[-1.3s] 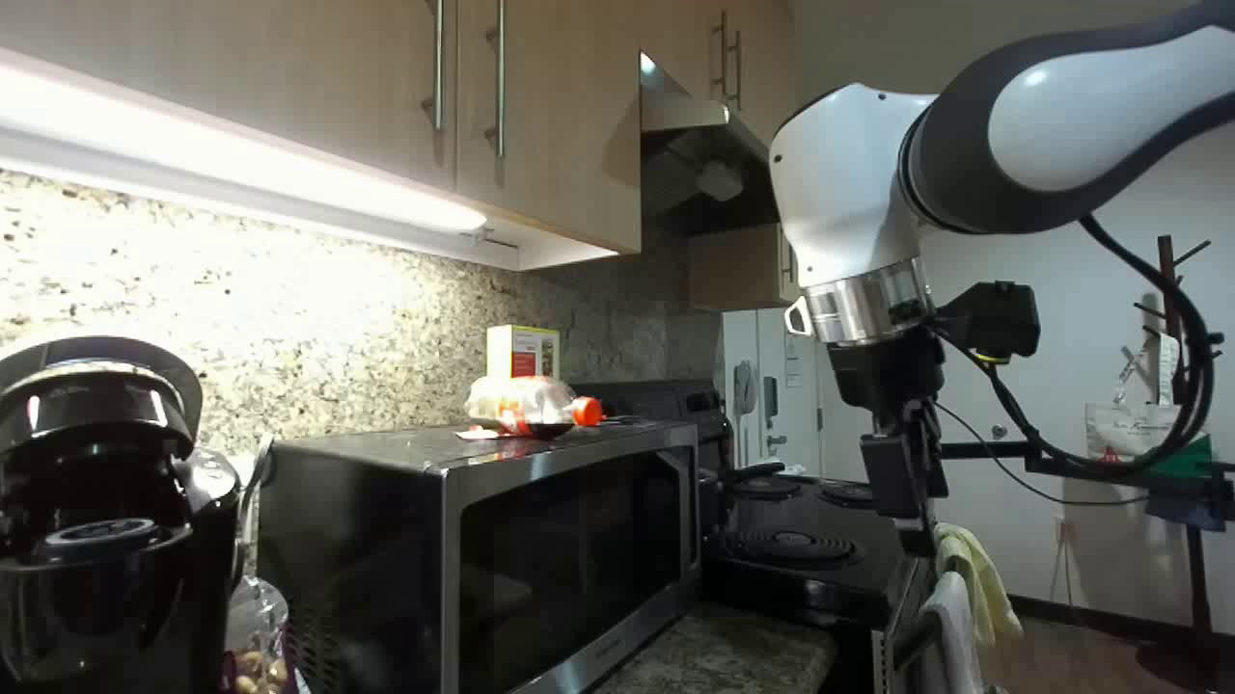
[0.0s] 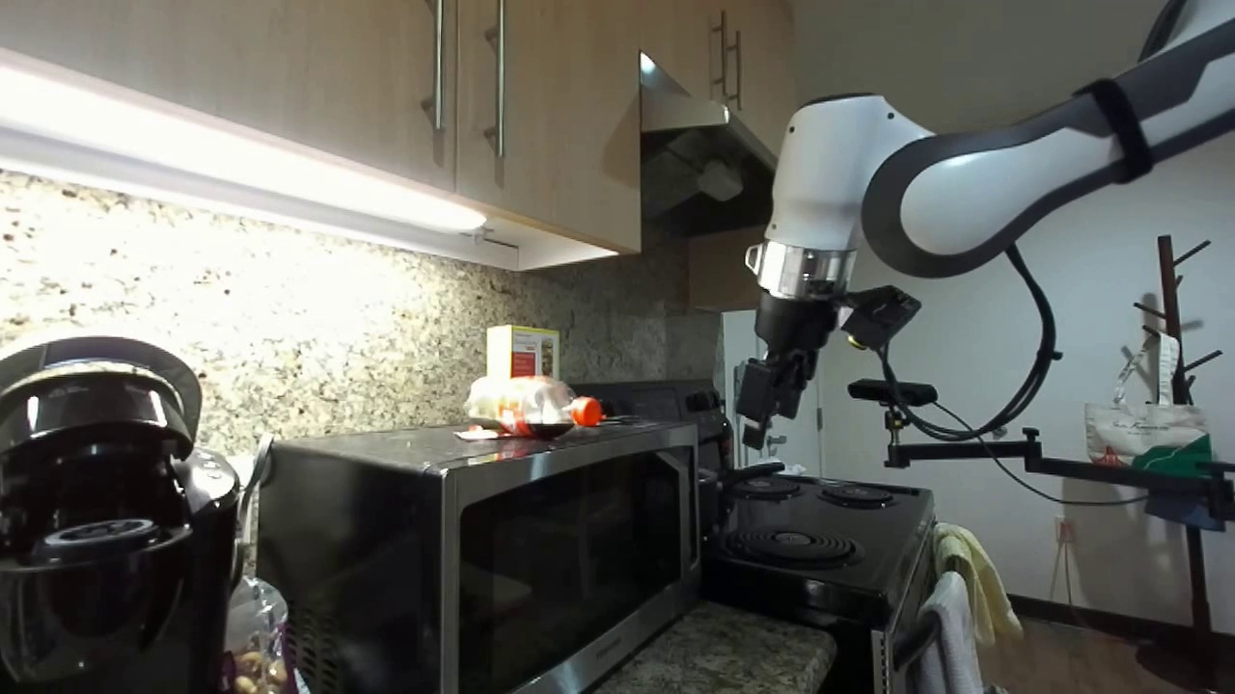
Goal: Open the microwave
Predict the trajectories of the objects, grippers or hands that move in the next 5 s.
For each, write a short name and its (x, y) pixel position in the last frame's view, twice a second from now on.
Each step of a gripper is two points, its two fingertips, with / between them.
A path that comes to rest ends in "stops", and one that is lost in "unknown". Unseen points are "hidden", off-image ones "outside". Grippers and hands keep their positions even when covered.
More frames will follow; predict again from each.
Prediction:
gripper: (785, 417)/(753, 444) (735, 435)/(705, 454) (707, 442)/(682, 462) (700, 460)/(673, 482) (690, 468)/(670, 485) (687, 472)/(677, 480) (732, 483)/(719, 490) (782, 471)/(758, 483) (786, 461)/(755, 476) (739, 419)/(701, 425) (700, 433)/(663, 433)

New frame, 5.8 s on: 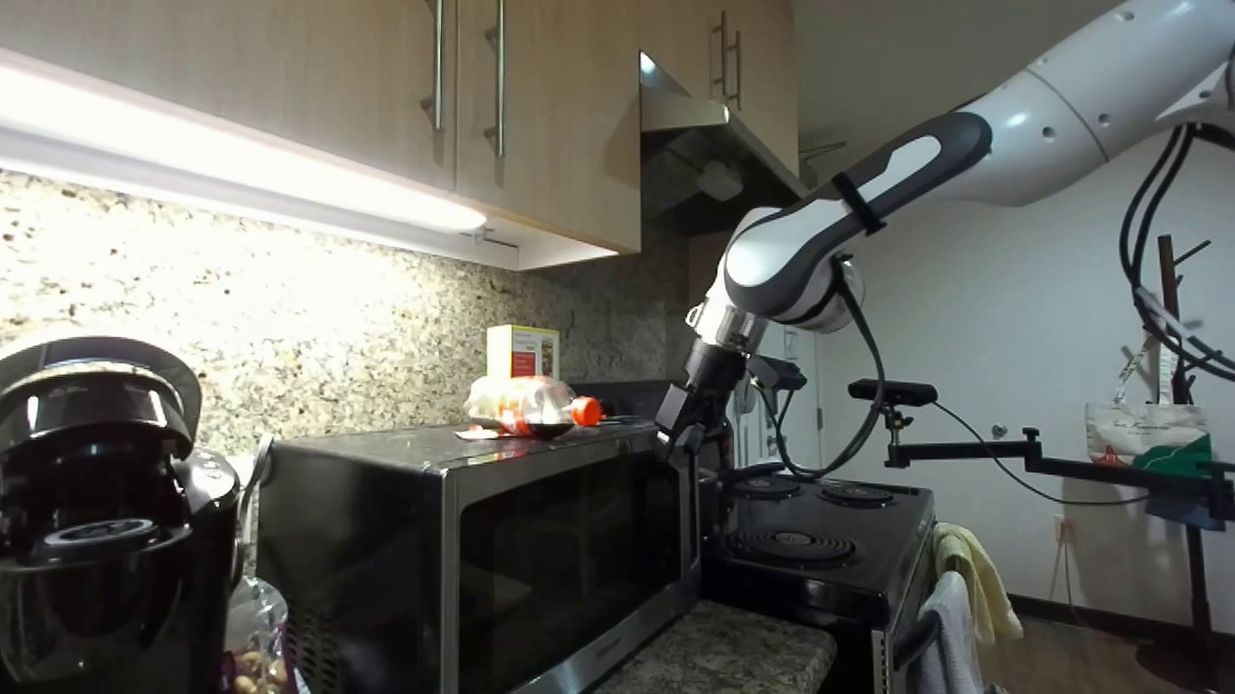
gripper: (689, 455)/(661, 461) (676, 472)/(656, 478) (671, 475)/(661, 478) (673, 473)/(662, 476) (694, 462)/(683, 465) (705, 457)/(683, 462) (703, 464)/(673, 470) (682, 474)/(652, 477) (670, 487)/(651, 485) (668, 489)/(659, 489) (669, 489)/(660, 490)

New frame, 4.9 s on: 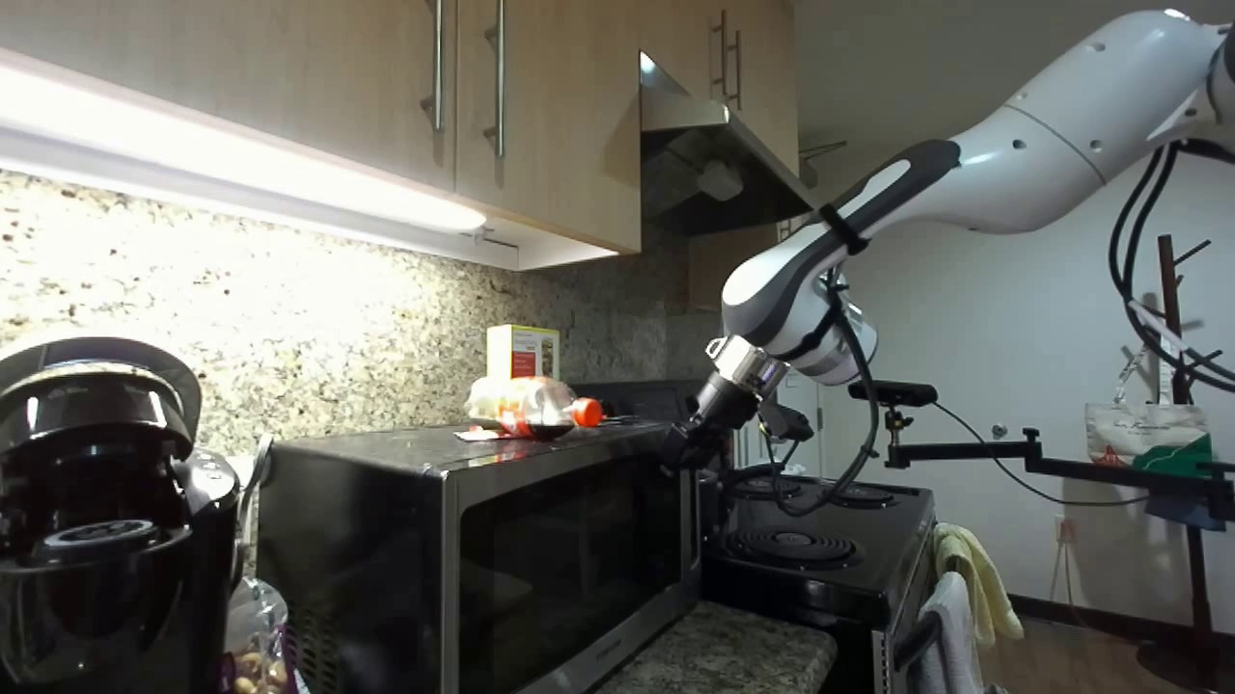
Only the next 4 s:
gripper: (668, 489)/(659, 490) (691, 506)/(682, 507) (719, 520)/(704, 521) (750, 532)/(716, 539) (779, 519)/(743, 527) (847, 456)/(819, 468) (835, 396)/(826, 398) (864, 395)/(858, 390) (877, 389)/(863, 385)

